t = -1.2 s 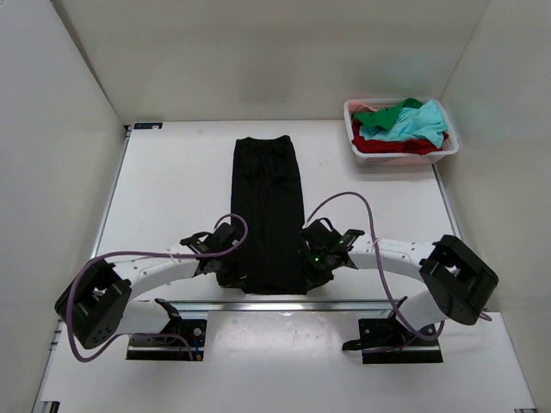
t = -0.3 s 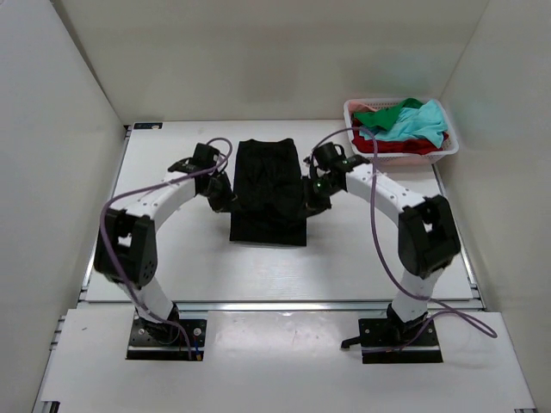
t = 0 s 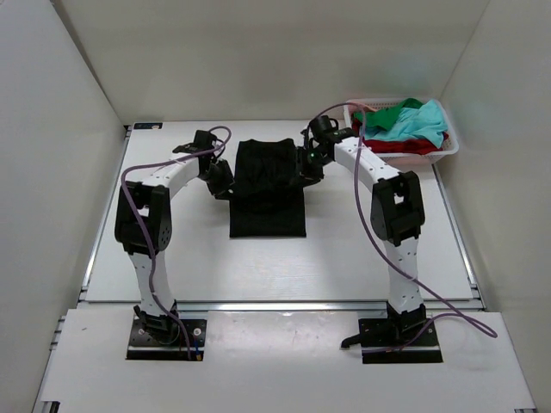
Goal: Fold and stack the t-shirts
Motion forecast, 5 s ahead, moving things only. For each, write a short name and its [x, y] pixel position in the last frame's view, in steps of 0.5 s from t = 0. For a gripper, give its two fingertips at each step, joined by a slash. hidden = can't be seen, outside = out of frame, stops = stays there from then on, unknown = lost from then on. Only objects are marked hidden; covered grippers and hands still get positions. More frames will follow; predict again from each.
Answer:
black t-shirt: [268, 189] [268, 189] [268, 189] [268, 187] [270, 215] [273, 205] [275, 196] [269, 195] [231, 186] [186, 167] [167, 153]
robot's left gripper: [233, 199]/[241, 194] [225, 209]/[239, 197] [224, 237]/[240, 226] [238, 228]/[238, 228] [234, 264]/[234, 264] [240, 198]/[240, 198] [227, 175]/[242, 160] [234, 200]/[255, 192] [218, 188]/[218, 188] [157, 167]/[157, 167] [143, 146]/[143, 146]
robot's right gripper: [292, 185]/[297, 186] [309, 203]/[320, 205] [297, 228]/[309, 230] [301, 226]/[301, 226] [311, 262]/[311, 262] [307, 196]/[307, 196] [310, 159]/[321, 163] [323, 178]/[335, 182] [330, 165]/[341, 169] [311, 160]/[320, 163] [300, 161]/[308, 165]

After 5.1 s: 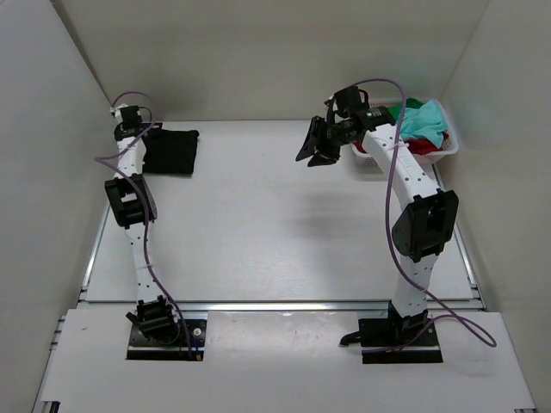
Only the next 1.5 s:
black t-shirt: [165, 151] [154, 143] [160, 143] [165, 144]
robot's left gripper: [138, 146]/[138, 146] [131, 139]/[134, 137] [139, 135]/[156, 119] [139, 177]/[164, 160]
robot's right gripper: [299, 160]/[307, 163] [294, 162]/[301, 165] [292, 173]/[299, 176] [314, 180]/[333, 188]

